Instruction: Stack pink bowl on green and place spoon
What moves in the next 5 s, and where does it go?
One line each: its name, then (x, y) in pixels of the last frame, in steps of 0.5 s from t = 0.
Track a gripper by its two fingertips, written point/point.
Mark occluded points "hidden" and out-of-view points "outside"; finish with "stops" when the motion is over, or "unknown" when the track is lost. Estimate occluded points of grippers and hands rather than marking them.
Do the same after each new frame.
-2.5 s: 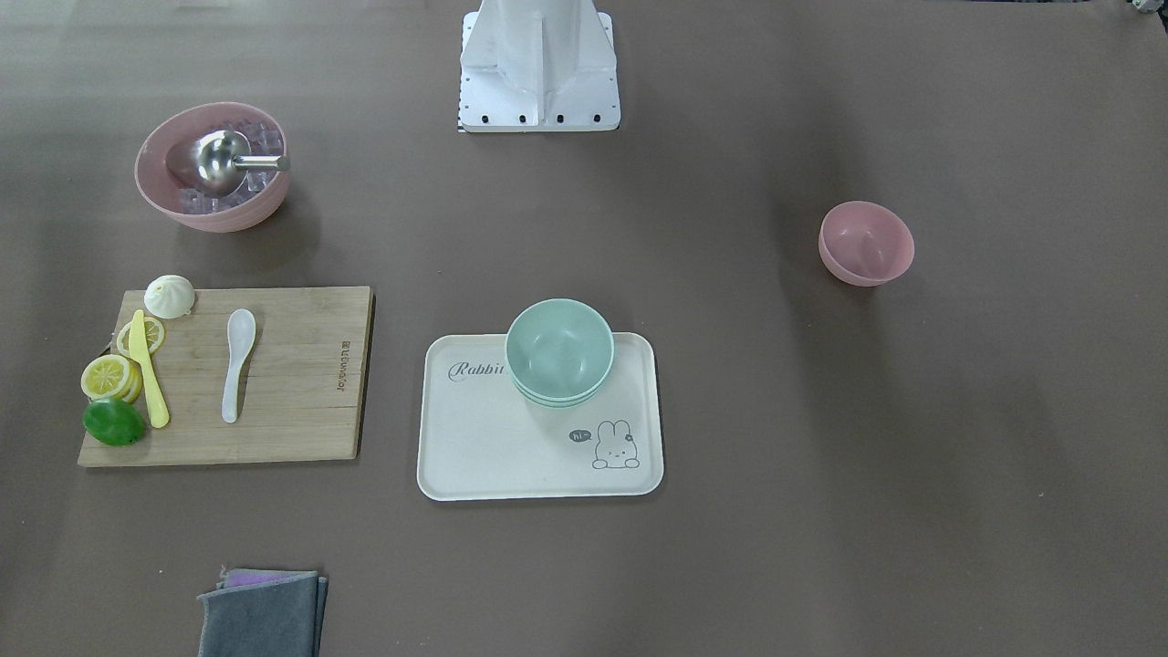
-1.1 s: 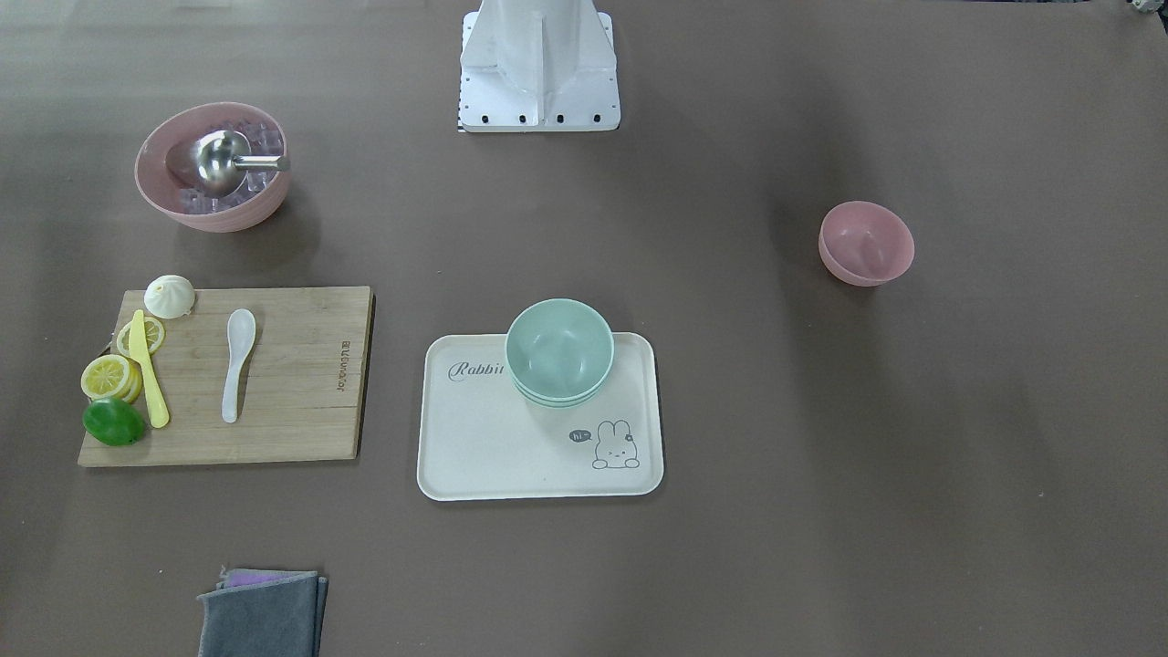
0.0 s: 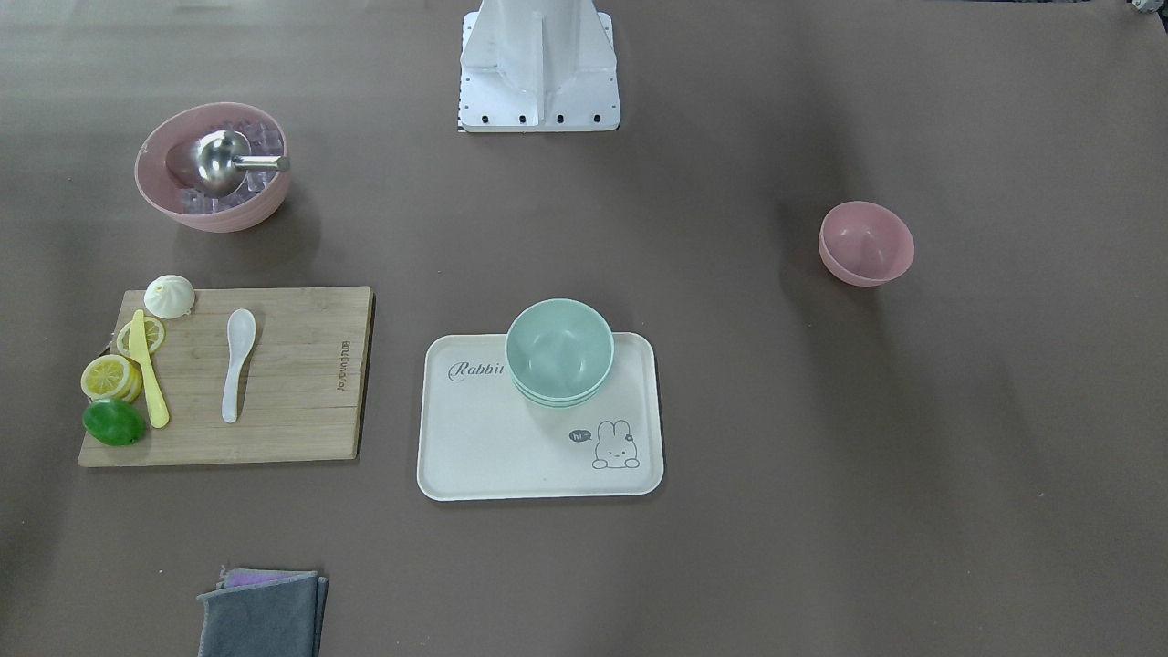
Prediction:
small pink bowl: (865, 243) (865, 243) (865, 243) (865, 243) (848, 246) (753, 266) (658, 287) (599, 305) (584, 321) (569, 338) (560, 346)
white spoon: (237, 360) (237, 360) (237, 360) (237, 360) (237, 360) (237, 360) (237, 360) (237, 360) (237, 360) (237, 360) (262, 355)
robot's left gripper: outside outside/(1120, 191) (1031, 229)/(983, 213) (943, 245)/(898, 229) (910, 251)/(882, 241) (865, 261)/(863, 260) (721, 300)/(719, 300) (637, 304)/(634, 303) (620, 319)/(618, 319) (613, 335)/(608, 335) (631, 325)/(576, 325)
robot's right gripper: outside (61, 270)/outside (123, 276)/(49, 288) (179, 272)/(107, 291) (187, 275)/(115, 293) (185, 289)/(112, 306) (197, 322)/(123, 337) (224, 355)/(155, 366) (254, 364)/(187, 372) (260, 367)/(196, 374) (255, 370)/(198, 375)

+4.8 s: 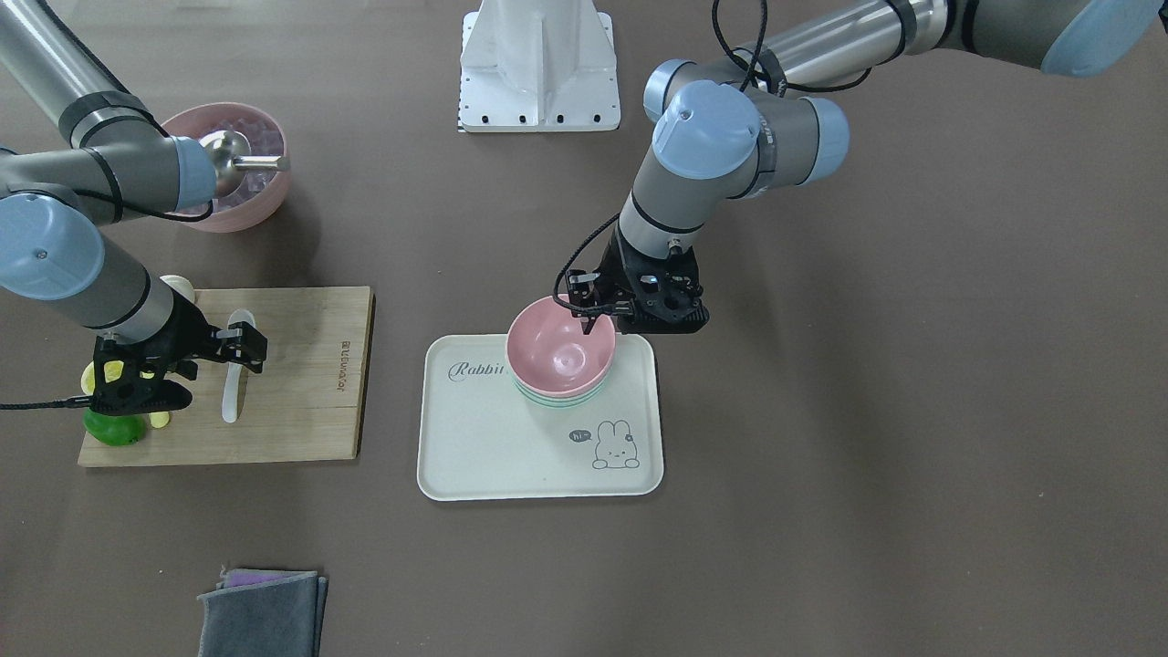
white spoon: (237, 360) (291, 350) (344, 341) (398, 332) (494, 350) (533, 359) (538, 363) stops
robot's left gripper: (620, 330)/(588, 330) (640, 324)/(575, 324) (645, 317)/(580, 318) (706, 275)/(642, 266) (779, 271)/(717, 259) (793, 278)/(731, 268) (868, 291)/(805, 284) (1072, 279)/(1000, 267) (1149, 228)/(1081, 216) stops
robot's right gripper: (256, 369)/(197, 375) (238, 372)/(222, 374) (260, 366)/(255, 366) (408, 349)/(403, 349) (519, 364)/(514, 363) (544, 377)/(523, 372) (270, 350)/(205, 346) outside outside outside outside

